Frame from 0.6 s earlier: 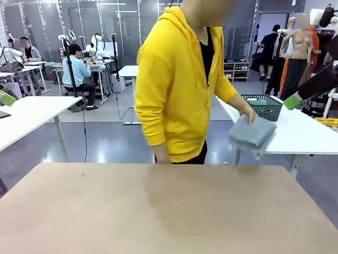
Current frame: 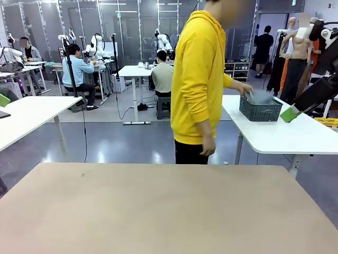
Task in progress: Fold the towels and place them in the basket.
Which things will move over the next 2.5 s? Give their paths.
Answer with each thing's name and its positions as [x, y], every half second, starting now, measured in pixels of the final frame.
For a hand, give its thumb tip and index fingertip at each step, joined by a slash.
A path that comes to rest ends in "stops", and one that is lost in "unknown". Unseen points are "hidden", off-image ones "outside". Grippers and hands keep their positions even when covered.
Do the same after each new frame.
hand on the left: [214, 151]/[207, 156] [224, 143]/[217, 147] [231, 142]/[223, 148] [235, 143]/[228, 149] [236, 142]/[228, 148] [232, 135]/[224, 141]
hand on the right: [246, 96]/[253, 95] [256, 94]/[260, 89] outside outside outside outside

